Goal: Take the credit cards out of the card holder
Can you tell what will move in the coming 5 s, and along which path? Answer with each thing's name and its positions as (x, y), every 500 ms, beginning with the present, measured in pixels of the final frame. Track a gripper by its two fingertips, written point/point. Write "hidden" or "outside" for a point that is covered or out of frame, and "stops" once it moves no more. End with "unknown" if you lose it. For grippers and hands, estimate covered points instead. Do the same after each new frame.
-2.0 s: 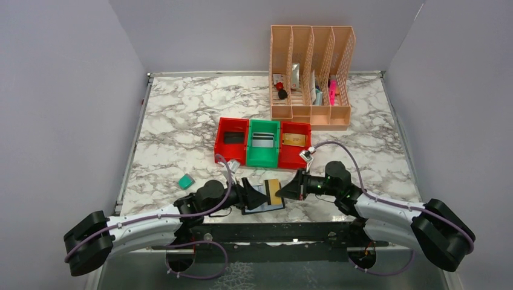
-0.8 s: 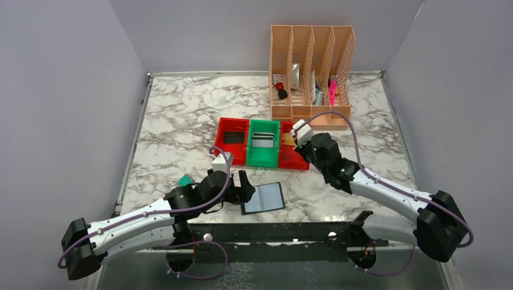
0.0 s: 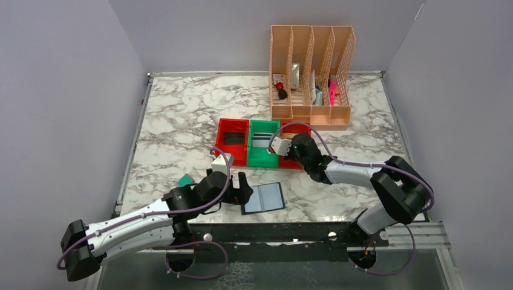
robot's left gripper: (231, 187)/(252, 191) (230, 187)/(251, 191) (230, 187)/(251, 191) (231, 188)/(251, 191) (231, 189)/(252, 192) (231, 189)/(252, 192) (231, 190)/(252, 192) (232, 191)/(253, 194) (233, 191)/(253, 193) (240, 196)/(255, 198) (243, 199)/(254, 200)
robot's right gripper: (297, 141)/(297, 141) (296, 140)/(296, 139) (296, 142)/(298, 138) (287, 137)/(293, 131) (287, 151)/(291, 151) (287, 148)/(291, 148) (290, 144)/(295, 144) (294, 145)/(299, 145) (291, 146)/(300, 145) (282, 182)/(290, 181) (274, 198)/(279, 197)

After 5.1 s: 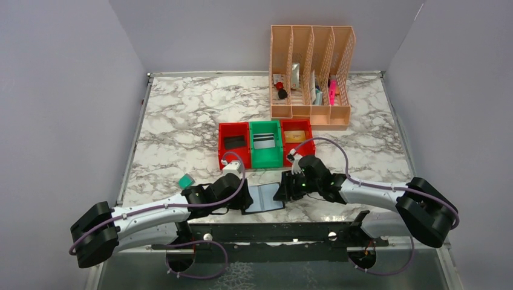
robot's left gripper: (244, 200)/(253, 201) (249, 202)/(250, 203) (247, 203)/(251, 203) (245, 203)/(249, 204) (245, 205)/(248, 205) (245, 205)/(248, 205) (244, 204)/(247, 204) (238, 202)/(242, 203) (234, 200)/(241, 200) (240, 200)/(248, 201) (243, 202)/(247, 203)
robot's right gripper: (274, 198)/(279, 197) (273, 199)/(277, 198) (271, 197)/(276, 195) (271, 200)/(275, 199) (267, 197)/(269, 196) (261, 200)/(263, 199) (252, 204)/(256, 202) (248, 207)/(253, 204) (256, 193)/(262, 190) (268, 197)/(277, 195) (264, 200)/(269, 198)

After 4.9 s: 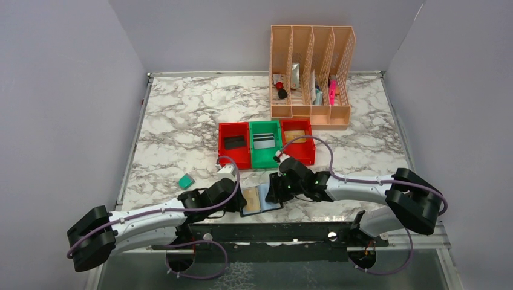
robot's right gripper: (266, 200)/(272, 198) (267, 195)/(273, 194) (260, 187)/(268, 184) (253, 200)/(261, 197) (255, 202)/(260, 201) (257, 202)/(261, 202) (259, 203)/(260, 203) stops

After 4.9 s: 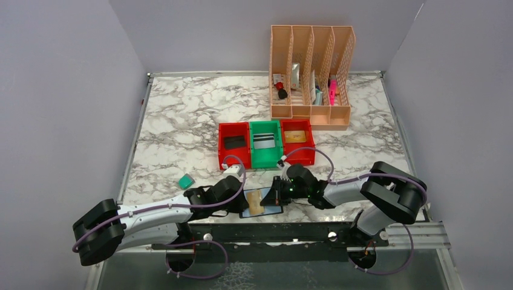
gold credit card: (255, 202) (258, 201) (257, 202) (258, 202) (259, 201) (259, 201) (260, 200) (268, 197) stops
robot's left gripper: (248, 205)/(249, 205) (248, 206)/(248, 206) (249, 206)/(249, 206) (247, 206)/(249, 206) (254, 197)/(260, 198) (252, 204)/(254, 204) (254, 204)/(256, 205) (252, 205)/(255, 205) (254, 198)/(262, 199) (264, 197)/(270, 199) (265, 199)/(270, 200)
robot's right gripper: (262, 204)/(262, 204) (263, 204)/(265, 204) (260, 203)/(260, 203) (261, 202)/(261, 202) (261, 202)/(261, 202) (261, 202)/(263, 202) (263, 197)/(263, 197) (270, 194)/(270, 194) stops

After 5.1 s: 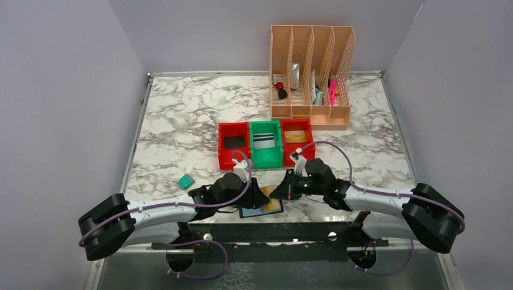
gold credit card: (270, 198) (280, 177) hidden hidden hidden hidden hidden hidden hidden hidden (295, 138)
robot's left gripper: (265, 199)/(270, 201) (256, 197)/(265, 199) (241, 194)/(254, 196) (238, 196)/(253, 199) (235, 196)/(252, 199) stops
robot's right gripper: (271, 195)/(271, 195) (280, 174)/(280, 174) (297, 153)/(297, 153) (302, 143)/(302, 143) (298, 139)/(298, 139) (297, 132)/(297, 132) (296, 133)/(296, 132) (296, 135)/(296, 133) (295, 139)/(297, 133) (294, 142)/(296, 133) (291, 134)/(298, 123)

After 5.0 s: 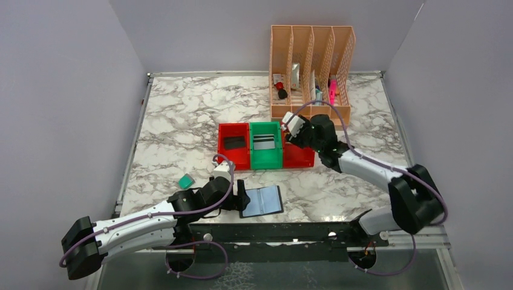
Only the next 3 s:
robot's left gripper: (232, 196)/(249, 200) (234, 196)/(250, 198) (240, 199)/(255, 201) (247, 201)/(255, 202) (247, 199)/(252, 200) (237, 171)/(260, 176) (197, 149)/(222, 147)
robot's right gripper: (291, 134)/(298, 124) (282, 168)/(291, 164) (277, 194)/(283, 193) (272, 205)/(276, 204) (273, 189)/(283, 187) (294, 152)/(317, 151) (319, 140)/(342, 144)

